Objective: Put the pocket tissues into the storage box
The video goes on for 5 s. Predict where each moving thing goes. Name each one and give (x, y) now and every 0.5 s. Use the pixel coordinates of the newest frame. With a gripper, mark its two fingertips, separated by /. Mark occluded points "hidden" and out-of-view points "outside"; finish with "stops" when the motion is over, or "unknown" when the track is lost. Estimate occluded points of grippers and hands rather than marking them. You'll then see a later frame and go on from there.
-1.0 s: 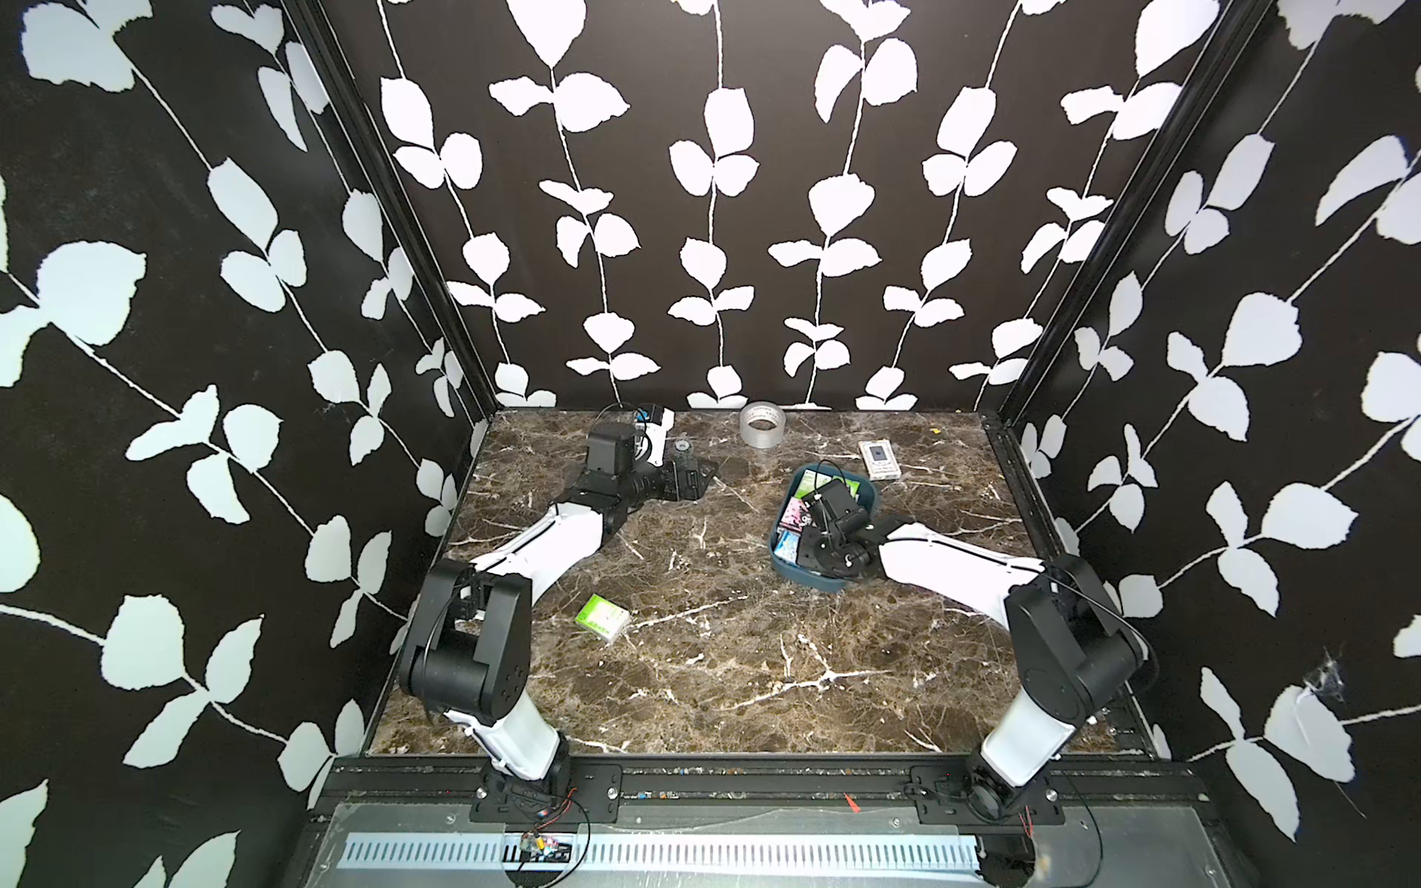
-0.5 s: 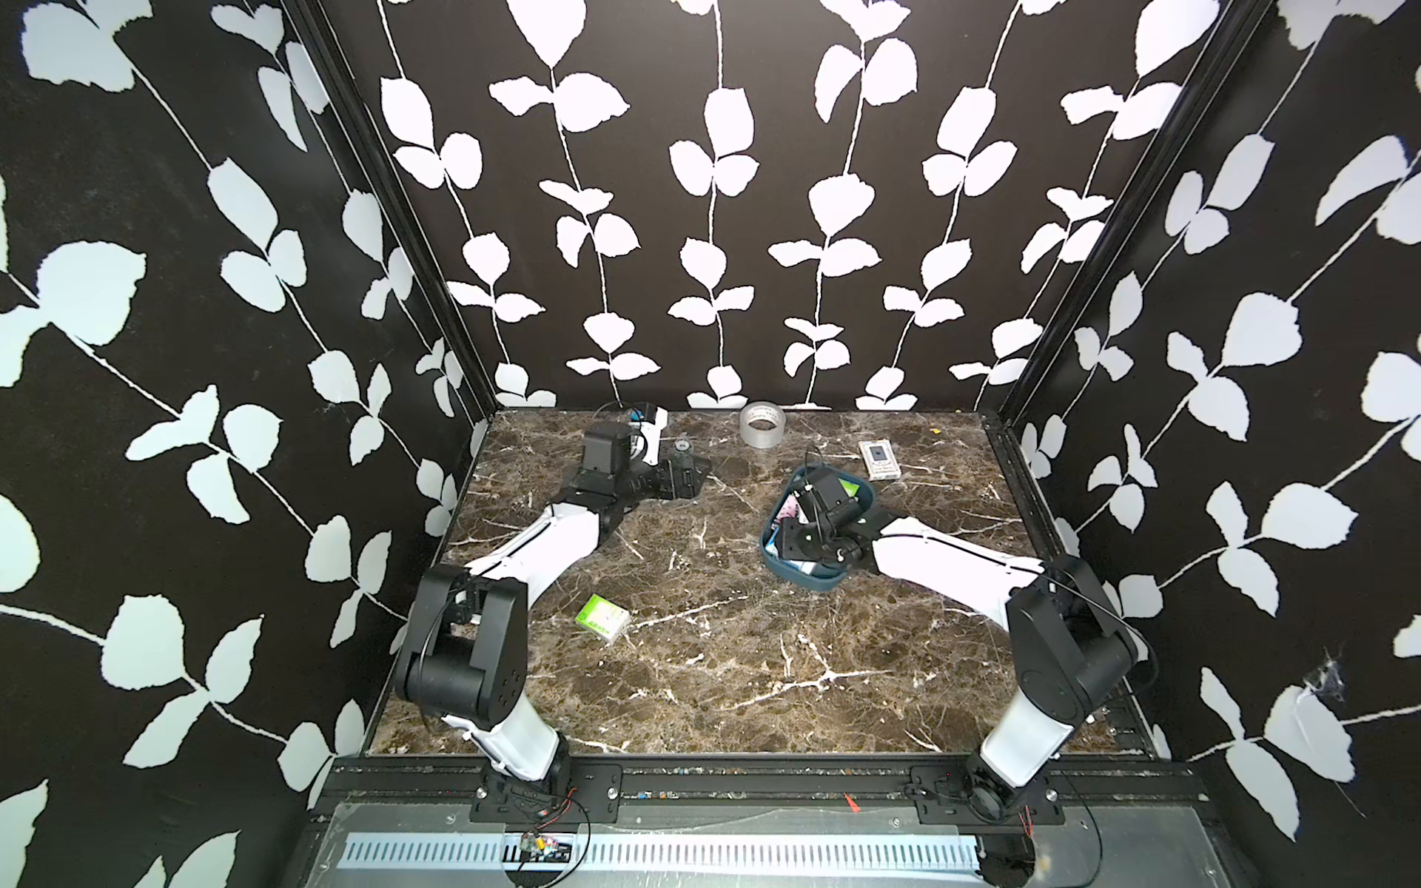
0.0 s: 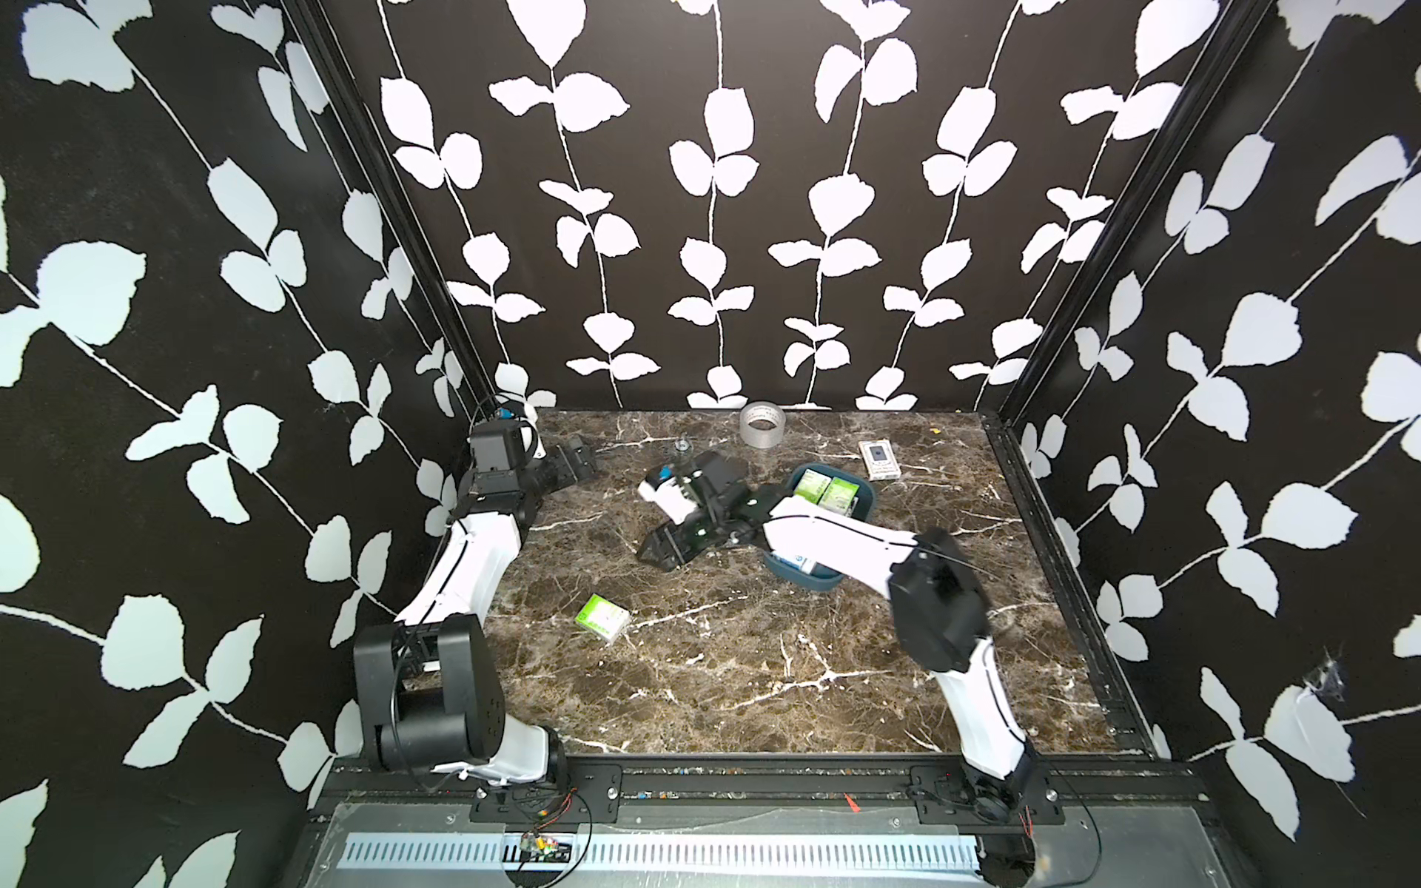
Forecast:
green and white tissue pack: (602, 617) (602, 617) (602, 617) (609, 608) (646, 559) (737, 495) (828, 535) (826, 553) (828, 553) (837, 517) hidden
robot's left gripper: (550, 462)/(593, 444) (546, 474)/(589, 454) (549, 481)/(591, 460) (534, 487)/(579, 464) (538, 486)/(582, 464) (610, 465)/(650, 452) stops
robot's right gripper: (637, 559)/(662, 543) (604, 608)/(626, 586) (607, 623)/(627, 602) (613, 626)/(622, 616) (623, 612)/(625, 611) (750, 503)/(751, 502) (843, 540)/(843, 539) (842, 553)/(842, 553) (844, 555)/(844, 555) (851, 523)/(851, 523) (883, 520)/(883, 520)

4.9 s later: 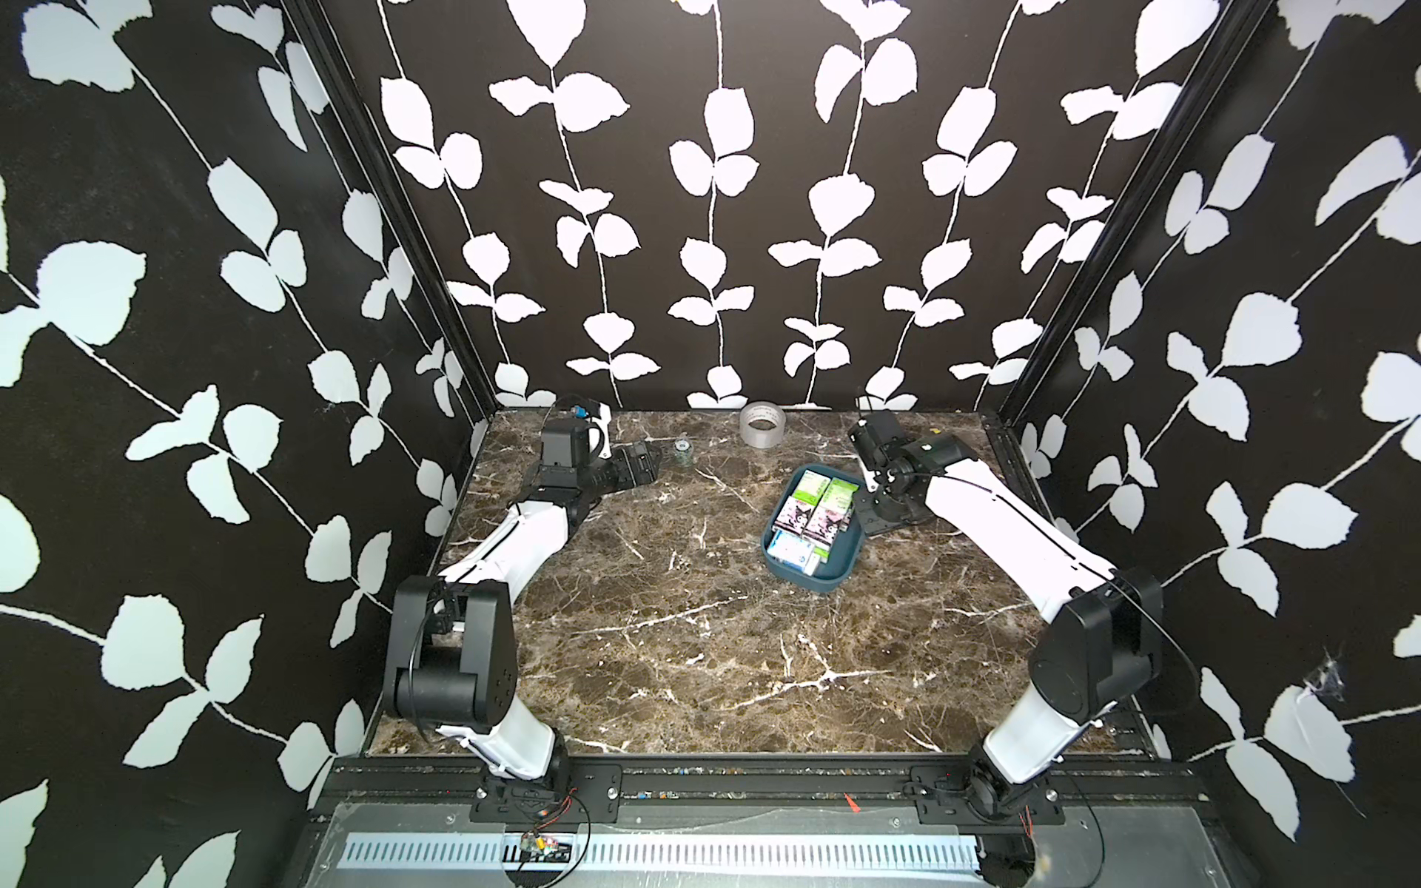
robot's left gripper: (619, 462)/(661, 452) (619, 462)/(661, 452) (618, 462)/(660, 452) (618, 462)/(660, 453) (618, 462)/(660, 453) (616, 463)/(659, 454) (607, 462)/(652, 453) (564, 463)/(616, 459) (529, 503)/(582, 500) (537, 521)/(590, 519) (553, 523)/(604, 526)
robot's right gripper: (881, 518)/(881, 518) (867, 525)/(867, 525) (859, 529)/(859, 529) (844, 529)/(863, 530) (843, 520)/(856, 520) (850, 520)/(856, 521) (844, 514)/(861, 516) (866, 482)/(923, 480) (920, 496)/(979, 504) (915, 522)/(972, 521) (918, 530)/(970, 531)

